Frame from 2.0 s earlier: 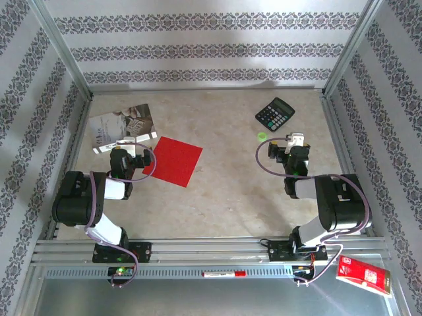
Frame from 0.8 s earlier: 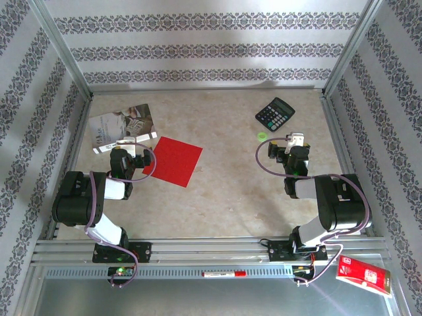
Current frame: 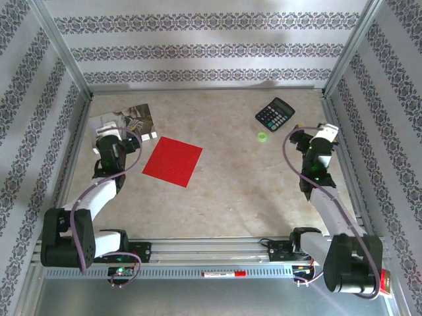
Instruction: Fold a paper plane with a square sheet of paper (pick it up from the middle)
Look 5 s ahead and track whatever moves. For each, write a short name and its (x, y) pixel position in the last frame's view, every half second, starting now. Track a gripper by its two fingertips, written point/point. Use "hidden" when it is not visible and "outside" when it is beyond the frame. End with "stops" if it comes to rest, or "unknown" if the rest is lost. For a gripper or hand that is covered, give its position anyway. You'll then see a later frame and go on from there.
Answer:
red square paper sheet: (173, 162) (173, 162) (173, 162) (185, 175) (188, 177) (188, 177) (188, 177) (188, 177) (189, 177) (195, 178) (205, 181)
robot's left gripper: (110, 136)/(133, 130) (159, 145)/(182, 145) (164, 159)/(185, 162) (174, 172)/(194, 177) (179, 175)/(201, 181) (179, 172)/(200, 179) (179, 173)/(199, 180) (180, 173)/(200, 180) (181, 174)/(199, 180) (198, 177)/(204, 177) (210, 177)/(214, 176)
robot's right gripper: (301, 127)/(325, 136) (243, 147)/(266, 148) (239, 153)/(260, 154) (246, 156)/(267, 160) (250, 156)/(270, 161) (249, 157)/(269, 161) (248, 158)/(268, 163) (248, 159)/(268, 164) (248, 160)/(268, 165) (246, 161)/(266, 166) (239, 160)/(258, 163)

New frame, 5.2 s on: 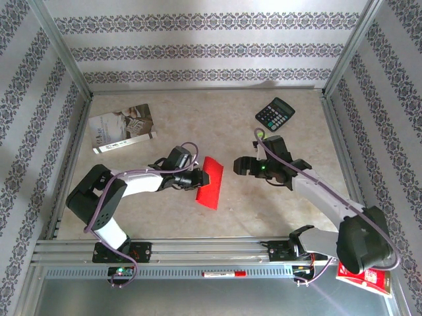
robot's right gripper: (235, 167)/(252, 169) (221, 173)/(228, 174) (215, 171)/(219, 171) (223, 169)/(228, 170) (226, 171)/(230, 172) (226, 172)/(231, 173) (226, 172)/(231, 173) (226, 172)/(231, 173) (226, 172)/(230, 173) (220, 180)/(220, 180) (213, 183)/(213, 183)

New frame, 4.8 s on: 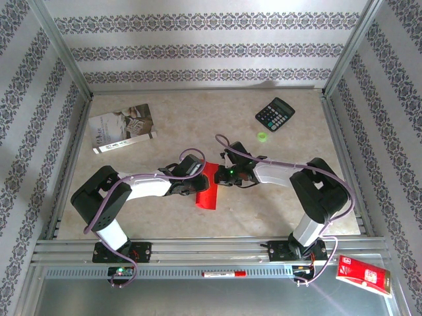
robot's right gripper: (215, 181)/(215, 181) (213, 183)/(213, 183) (216, 178)/(216, 178) (221, 175)/(221, 175) (221, 175)/(221, 175) stops

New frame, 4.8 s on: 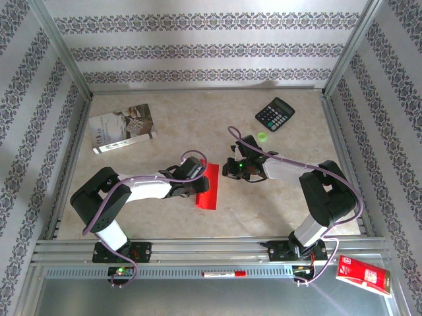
robot's left gripper: (199, 187)/(205, 187) (199, 188)/(205, 187) (199, 188)/(205, 188) (198, 189)/(205, 188) (198, 189)/(205, 188) (198, 189)/(205, 188) (198, 189)/(205, 188) (198, 189)/(205, 188) (195, 187)/(207, 186) (187, 185)/(197, 183) (201, 184)/(206, 183)
robot's right gripper: (224, 173)/(224, 173) (224, 173)/(224, 173) (224, 174)/(224, 174) (222, 174)/(222, 174) (222, 174)/(222, 174) (220, 176)/(220, 176) (214, 182)/(214, 182) stops

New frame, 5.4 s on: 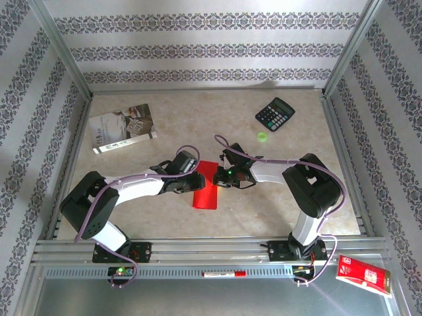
robot's left gripper: (198, 185)/(203, 184) (205, 179)/(210, 178) (202, 184)/(207, 183) (201, 185)/(207, 183) (205, 192)/(213, 190) (200, 195)/(209, 193) (200, 184)/(208, 181) (202, 181)/(209, 178) (204, 178)/(211, 175) (205, 179)/(212, 176) (201, 178)/(208, 176)

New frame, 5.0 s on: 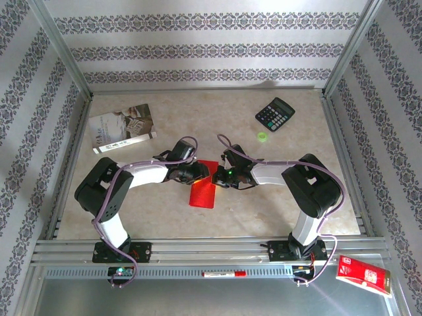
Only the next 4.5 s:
robot's left gripper: (202, 178)/(208, 175) (199, 178)/(206, 176) (202, 177)/(208, 174) (193, 187)/(199, 184) (195, 184)/(202, 181) (196, 197)/(203, 194) (193, 197)/(201, 194) (191, 198)/(197, 196) (182, 200)/(189, 198) (198, 185)/(205, 182)

